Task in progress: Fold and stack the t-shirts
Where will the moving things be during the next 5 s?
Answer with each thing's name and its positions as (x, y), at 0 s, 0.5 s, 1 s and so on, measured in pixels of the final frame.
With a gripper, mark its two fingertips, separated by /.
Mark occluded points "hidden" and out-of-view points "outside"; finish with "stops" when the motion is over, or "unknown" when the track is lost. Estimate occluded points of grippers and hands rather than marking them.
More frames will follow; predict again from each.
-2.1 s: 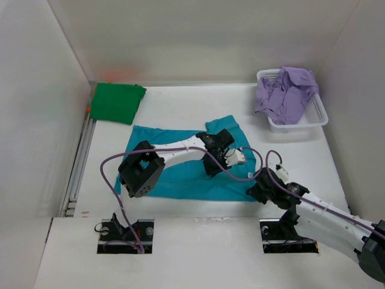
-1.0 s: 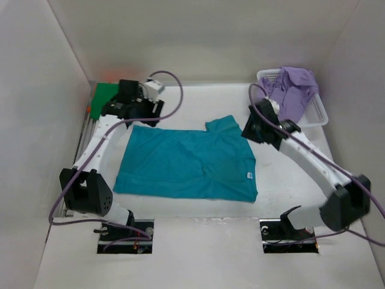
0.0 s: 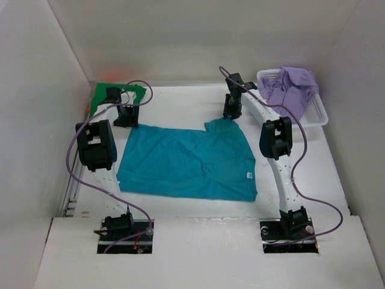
teal t-shirt: (189, 163) (189, 162) (188, 161) (185, 165) (184, 168) (183, 170) stops
robot's left gripper: (127, 126)/(138, 127) (131, 125)/(140, 126) (137, 127)/(139, 127) (127, 134)/(128, 134) (127, 135)/(129, 136) (129, 157)/(135, 161) (124, 155)/(134, 159) (131, 160)/(133, 161) (125, 139)/(126, 139) (127, 149)/(128, 150) (119, 160)/(122, 162)
robot's right gripper: (226, 119)/(230, 120) (227, 125)/(227, 125) (230, 123)/(230, 123) (237, 152)/(237, 152) (238, 159)/(238, 159) (234, 169)/(234, 169) (233, 169)/(233, 169) (234, 169)/(234, 169) (237, 163)/(237, 163) (241, 163)/(241, 163) (235, 176)/(237, 177)

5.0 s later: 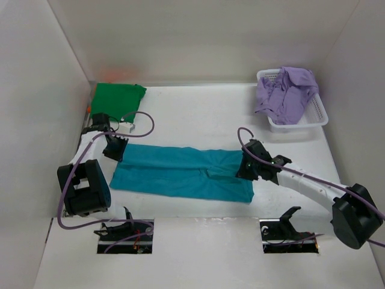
teal t-shirt: (182, 172) (182, 172) (182, 172) (182, 172) (182, 172) (181, 171) (179, 160) (177, 143) (177, 143) (178, 142) (178, 137)
robot's left gripper: (120, 159)/(122, 160) (114, 161)/(121, 164) (111, 154)/(120, 158) (111, 155)/(120, 158) (110, 142)/(121, 147) (120, 144)/(128, 147) (118, 150)/(121, 150) (112, 158)/(121, 159) (113, 157)/(123, 158) (117, 160)/(126, 161) (134, 160)/(142, 164)
robot's right gripper: (236, 175)/(237, 175) (228, 176)/(230, 176) (232, 167)/(232, 167) (228, 186)/(228, 186) (240, 164)/(248, 166) (242, 151)/(249, 152) (236, 130)/(236, 130) (231, 113)/(242, 115) (232, 120)/(241, 124) (231, 119)/(231, 119) (218, 98)/(226, 103)

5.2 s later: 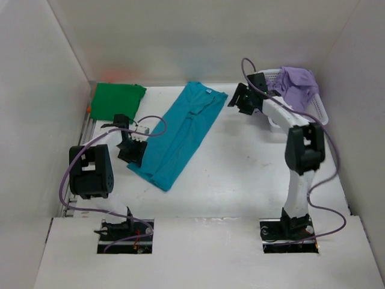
teal t-shirt: (179, 135) (177, 138) (176, 140) (178, 141) (184, 147) (188, 151) (188, 153) (188, 154) (189, 153) (190, 140) (191, 134)
robot's left gripper: (132, 163)/(141, 166) (127, 170)/(136, 172) (128, 173)/(137, 175) (127, 163)/(139, 168) (151, 157)/(155, 173) (155, 187)/(147, 199) (155, 196)/(148, 203) (155, 199)/(154, 201) (158, 197)/(157, 199) (164, 157)/(165, 159) (167, 139)/(167, 141)
robot's right gripper: (228, 105)/(238, 111) (189, 173)/(199, 176) (166, 189)/(173, 193) (170, 192)/(170, 192) (197, 204)/(197, 204) (198, 207)/(198, 207) (197, 208)/(199, 209) (193, 213)/(198, 216) (204, 214)/(204, 214) (208, 166)/(208, 166) (209, 144)/(209, 144)

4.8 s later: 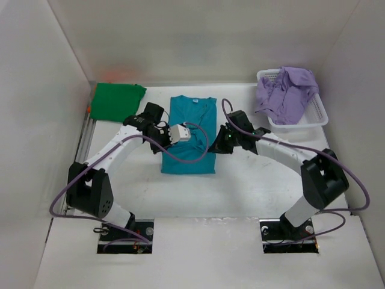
teal t-shirt: (190, 135) (191, 132) (191, 131) (191, 131) (191, 131) (191, 131) (191, 136) (191, 157) (193, 180) (194, 178) (194, 176)
robot's left gripper: (166, 149)/(166, 150) (168, 136)/(169, 138) (164, 127)/(167, 132) (160, 130)/(163, 144) (163, 159)/(162, 173) (166, 155)/(165, 165) (165, 164)/(165, 165) (160, 190)/(160, 192) (159, 191)/(159, 192) (172, 159)/(173, 160) (180, 147)/(181, 149)
robot's right gripper: (208, 151)/(208, 151) (210, 141)/(210, 141) (210, 123)/(217, 128) (218, 135)/(225, 139) (210, 163)/(219, 167) (208, 164)/(213, 167) (209, 168)/(209, 168) (207, 196)/(207, 196) (211, 206)/(211, 206) (220, 178)/(220, 178) (223, 170)/(223, 170)

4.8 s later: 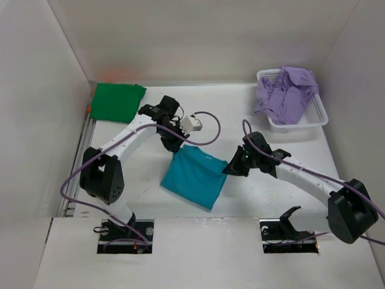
teal t-shirt: (194, 177) (195, 175) (196, 172) (196, 170) (199, 163) (199, 163) (198, 163) (197, 163) (193, 159) (184, 151) (172, 139)
robot's left gripper: (177, 150)/(178, 152) (181, 143)/(182, 145) (169, 123)/(175, 129) (181, 144)/(184, 147) (173, 139)/(179, 143) (168, 131)/(179, 140) (165, 156)/(176, 161) (166, 165)/(176, 167) (177, 166)/(181, 166) (174, 162)/(175, 162) (151, 122)/(153, 123)
robot's right gripper: (223, 172)/(223, 172) (227, 158)/(230, 161) (228, 146)/(228, 146) (222, 162)/(222, 162) (219, 144)/(219, 144) (215, 141)/(224, 145) (215, 163)/(225, 168) (213, 164)/(224, 169) (213, 164)/(223, 169) (215, 162)/(226, 167) (221, 154)/(231, 160)

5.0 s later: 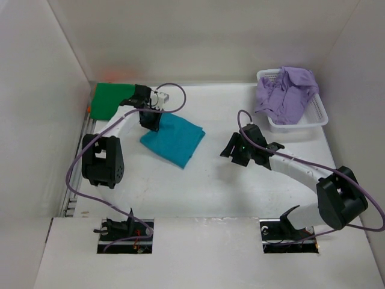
teal t-shirt: (173, 140) (154, 128) (134, 117) (115, 105) (114, 105) stops
purple t-shirt: (286, 95) (286, 95) (286, 95) (286, 95) (286, 95) (286, 95) (286, 95) (286, 95) (286, 96) (286, 93) (278, 76)
robot's left gripper: (156, 129)/(158, 130) (134, 101)/(136, 102) (101, 83)/(103, 84) (86, 105)/(99, 108) (95, 85)/(112, 90) (126, 108)/(139, 113) (130, 92)/(142, 99) (133, 92)/(136, 94) (136, 96)/(140, 98) (133, 94)/(144, 102) (132, 82)/(145, 90)
robot's right gripper: (221, 154)/(231, 160) (223, 158)/(234, 164) (227, 159)/(237, 165) (226, 155)/(237, 160) (260, 94)/(272, 100) (277, 96)/(287, 103) (285, 101)/(295, 109) (285, 102)/(297, 109) (284, 109)/(284, 109) (288, 88)/(288, 88) (291, 30)/(291, 30)

